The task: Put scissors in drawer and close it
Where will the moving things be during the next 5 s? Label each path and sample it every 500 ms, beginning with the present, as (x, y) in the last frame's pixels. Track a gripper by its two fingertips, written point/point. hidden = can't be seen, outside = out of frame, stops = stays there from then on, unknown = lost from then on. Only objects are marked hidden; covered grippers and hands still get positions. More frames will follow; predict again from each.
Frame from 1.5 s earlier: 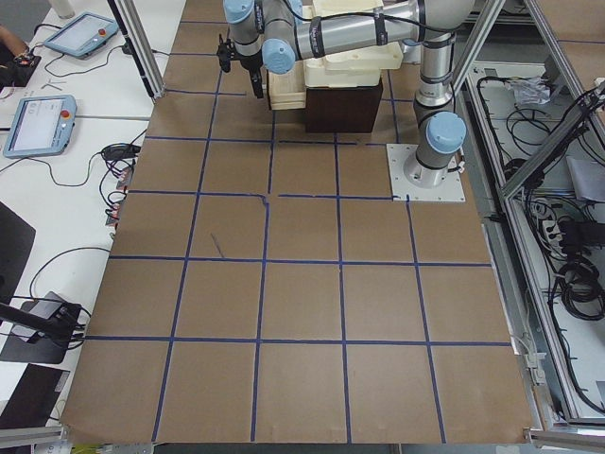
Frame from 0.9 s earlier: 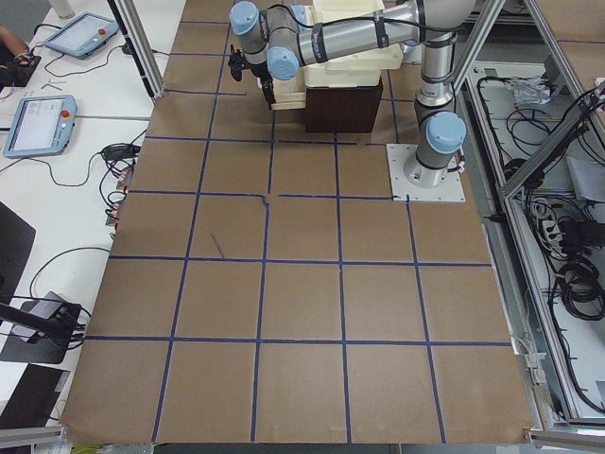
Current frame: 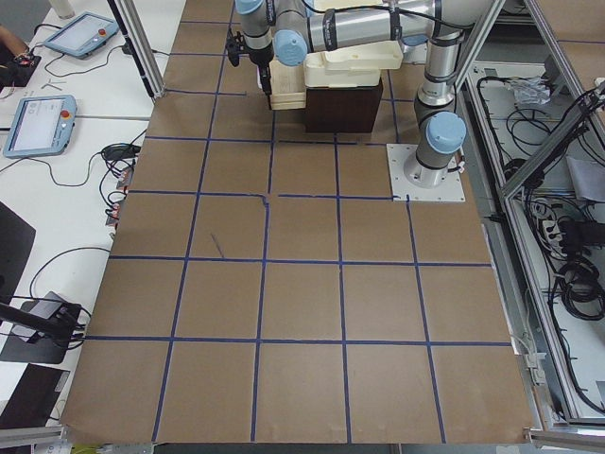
robot's left gripper: (269, 94)/(266, 74) (266, 97)/(264, 77) (269, 96)/(266, 77) (270, 96)/(267, 77) (271, 96)/(268, 77) (274, 96)/(271, 77) (277, 97)/(274, 78) stops
robot's right gripper: outside outside outside outside (303, 3)/(286, 0) (301, 9)/(284, 8) (301, 11)/(285, 10) (299, 11)/(289, 11) (294, 8)/(288, 7) outside outside

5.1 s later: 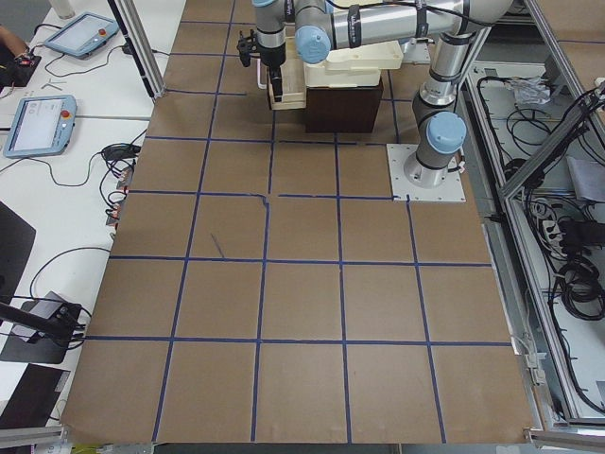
orange-handled scissors: hidden hidden hidden hidden hidden (284, 61) (284, 66) (285, 71) (286, 74) stops
robot's right gripper: outside outside (276, 27)/(268, 25) (280, 42)/(272, 40) (282, 53)/(274, 51) (282, 57)/(274, 56) (283, 62)/(274, 61) (286, 68)/(277, 67) (287, 70)/(278, 69) stops

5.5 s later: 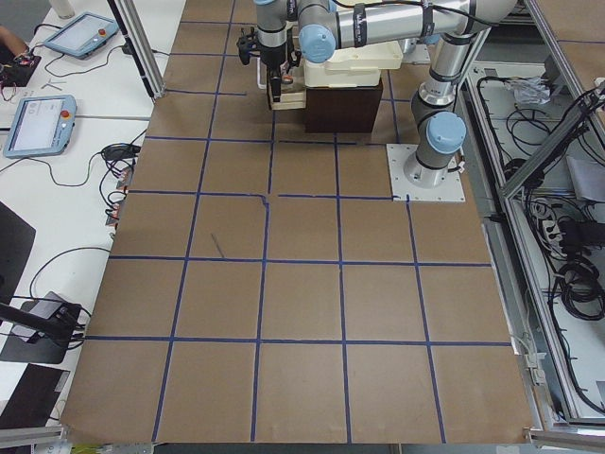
robot's left gripper: (277, 102)/(275, 82) (277, 102)/(275, 82) (277, 102)/(275, 83) (278, 103)/(276, 83) (278, 103)/(276, 84) (275, 103)/(274, 83) (259, 104)/(258, 84) (246, 112)/(245, 90) (247, 114)/(246, 92) (247, 115)/(246, 93) (252, 117)/(250, 95)
robot's right gripper: (287, 74)/(279, 74) (288, 75)/(280, 74) (288, 75)/(280, 74) (292, 72)/(274, 70) (282, 32)/(260, 25) outside outside outside outside stops

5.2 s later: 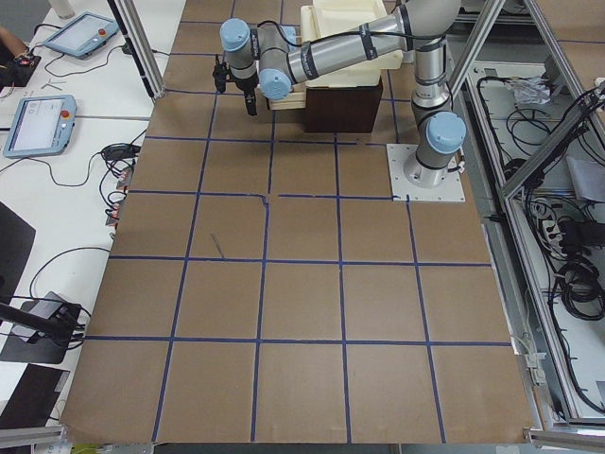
wooden drawer with white handle: (285, 75) (285, 75) (286, 75) (288, 75) (294, 74) (300, 74) (306, 74) (312, 74) (317, 74) hidden (322, 73)
robot's left gripper: (254, 115)/(252, 93) (259, 110)/(256, 89) (262, 109)/(259, 88) (266, 110)/(263, 89) (273, 108)/(269, 87) (281, 106)/(276, 85) (289, 104)/(284, 84) (295, 106)/(290, 86) (302, 106)/(296, 86) (309, 105)/(302, 86) (274, 102)/(270, 81)

